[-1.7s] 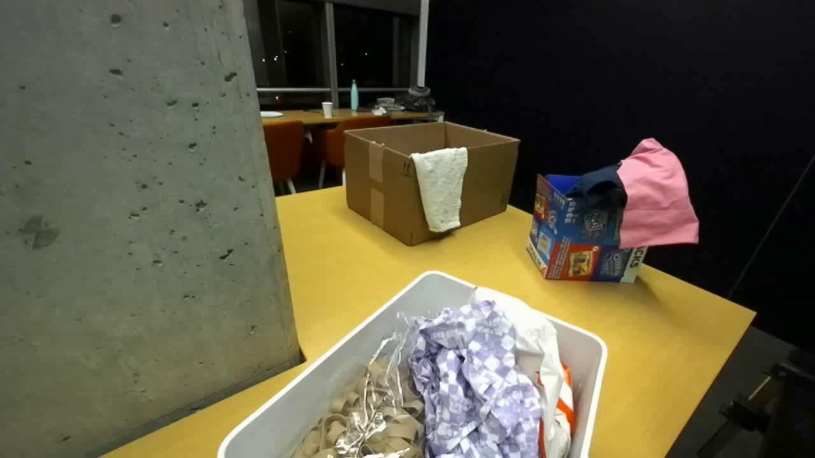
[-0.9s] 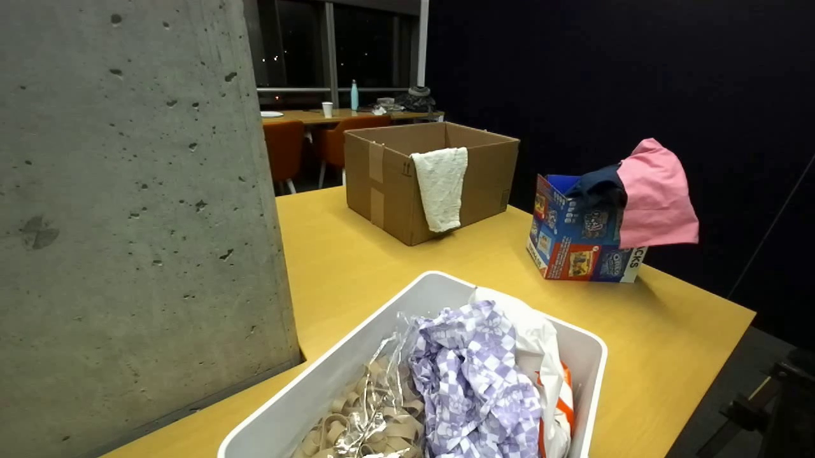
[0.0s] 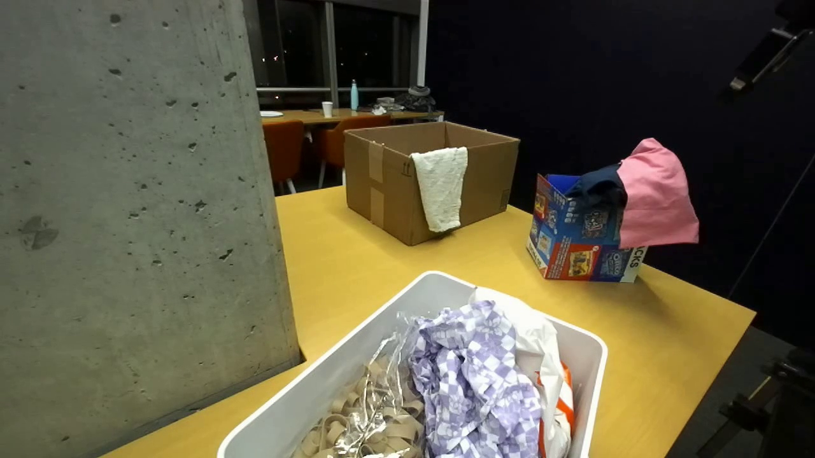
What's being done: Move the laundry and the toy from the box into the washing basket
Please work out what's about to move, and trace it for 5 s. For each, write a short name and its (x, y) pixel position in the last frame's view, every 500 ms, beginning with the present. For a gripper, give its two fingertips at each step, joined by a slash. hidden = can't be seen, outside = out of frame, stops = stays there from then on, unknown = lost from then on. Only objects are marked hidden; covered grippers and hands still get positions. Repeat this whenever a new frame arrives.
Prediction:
pink cloth: (657, 193) (657, 193) (658, 194) (658, 195) (657, 197) (656, 194) (659, 176) (658, 148) (661, 137) (653, 173) (574, 209)
gripper: (739, 93)/(724, 102) (700, 136)/(682, 142) (679, 160)/(662, 165) (651, 165)/(635, 171) (644, 172)/(631, 176) (637, 161)/(634, 163) (640, 139)/(639, 139) (653, 87)/(652, 87) (674, 44)/(674, 45) (654, 86)/(653, 86) (574, 134)/(574, 134)

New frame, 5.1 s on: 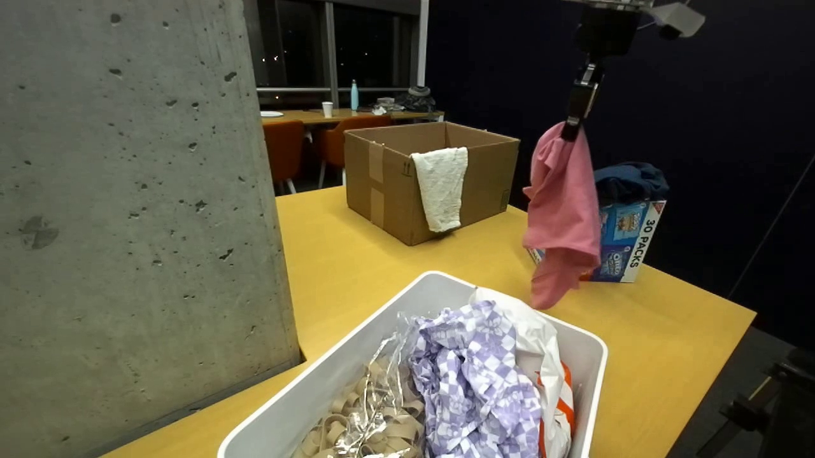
pink cloth: (563, 214) (531, 240) (532, 265) (533, 289) (519, 292) (508, 310) stops
gripper: (568, 137)/(567, 138) (535, 171)/(535, 171) (517, 202)/(518, 203) (515, 239)/(517, 240) (508, 179)/(521, 192) (560, 62)/(570, 75) (615, 95)/(615, 110) (621, 160)/(618, 177) (624, 176)/(622, 189) (623, 182)/(623, 185) (626, 156)/(626, 157)

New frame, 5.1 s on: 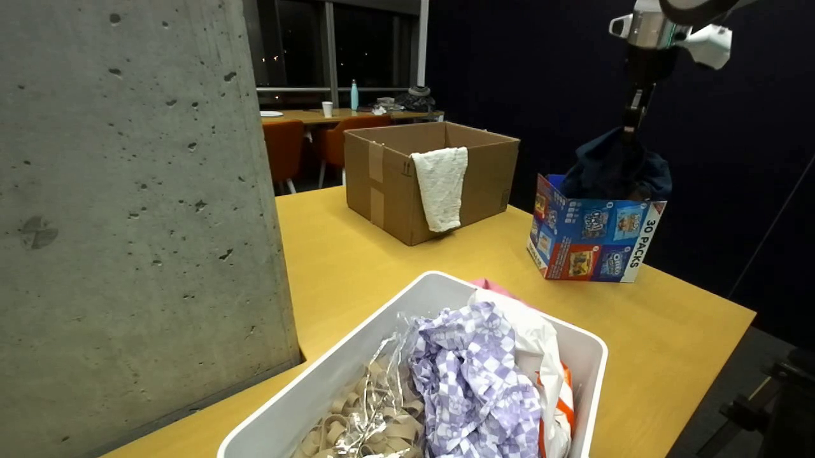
dark navy cloth: (618, 173) (605, 160) (574, 212) (557, 262) (560, 290) (571, 327) (578, 346) stops
gripper: (627, 140)/(627, 140) (625, 101)/(625, 102) (603, 139)/(603, 140) (569, 187)/(569, 189) (541, 198)/(545, 209) (550, 133)/(557, 157) (616, 81)/(616, 98) (664, 93)/(660, 104) (664, 135)/(657, 143) (661, 164)/(652, 172) (638, 174)/(629, 181)

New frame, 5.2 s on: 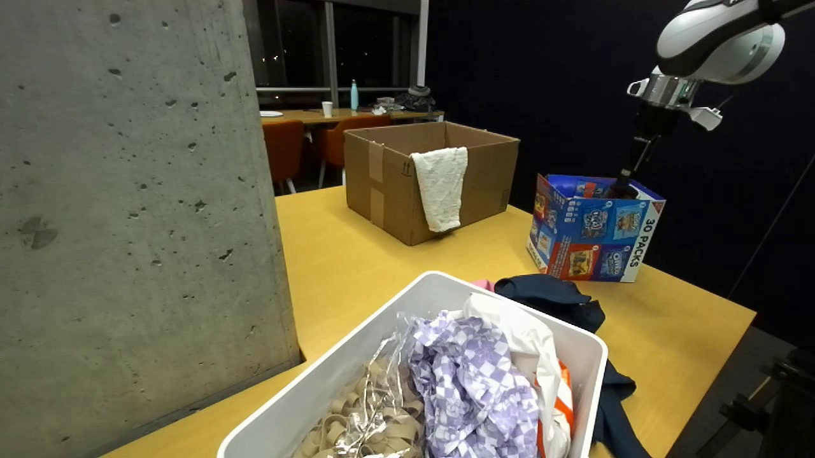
brown plush toy: (613, 211) (613, 211) (612, 208) (610, 203) (603, 188) (595, 170) (584, 179) (571, 201) (561, 226) (564, 261) (569, 285)
gripper: (631, 178)/(622, 186) (619, 187)/(612, 193) (611, 191)/(609, 192) (616, 178)/(614, 179) (633, 146)/(632, 147) (621, 119)/(619, 120) (607, 121)/(605, 123) (592, 161)/(591, 164) (577, 191)/(576, 194) (573, 184)/(570, 196) (574, 185)/(572, 202)

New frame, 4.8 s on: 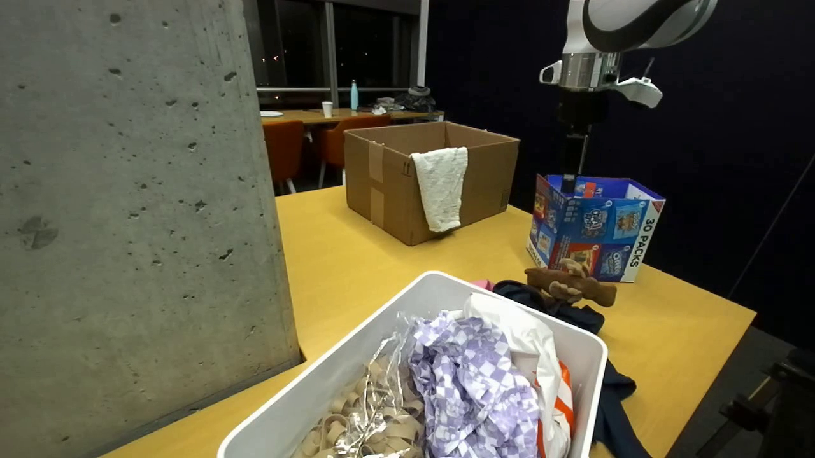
gripper: (572, 176)/(568, 191) (587, 207)/(592, 227) (627, 245)/(649, 276) (647, 263)/(690, 301) (648, 268)/(709, 307) (653, 265)/(716, 304) (653, 272)/(714, 310) (613, 292)/(661, 327) (575, 324)/(616, 355) (567, 341)/(600, 365) (566, 351)/(575, 358)

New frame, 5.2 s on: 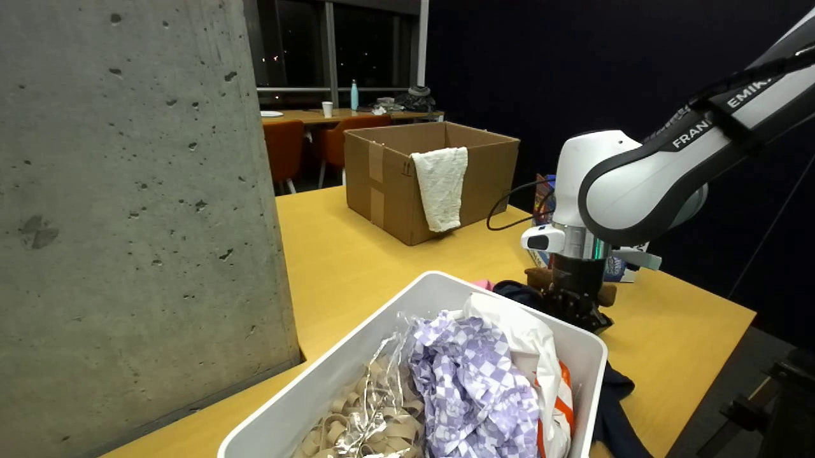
dark navy cloth: (578, 349) (583, 344) (587, 305) (597, 267) (594, 272) (590, 298) (589, 310) (588, 311) (587, 313) (585, 313) (578, 310)
gripper: (567, 352)/(570, 354) (584, 332)/(586, 334) (611, 259)/(613, 260) (626, 207)/(628, 208) (623, 213)/(624, 214) (610, 225)/(616, 234) (604, 239)/(611, 258) (604, 266)/(610, 288) (582, 283)/(586, 305) (569, 291)/(572, 313) (563, 296)/(564, 309)

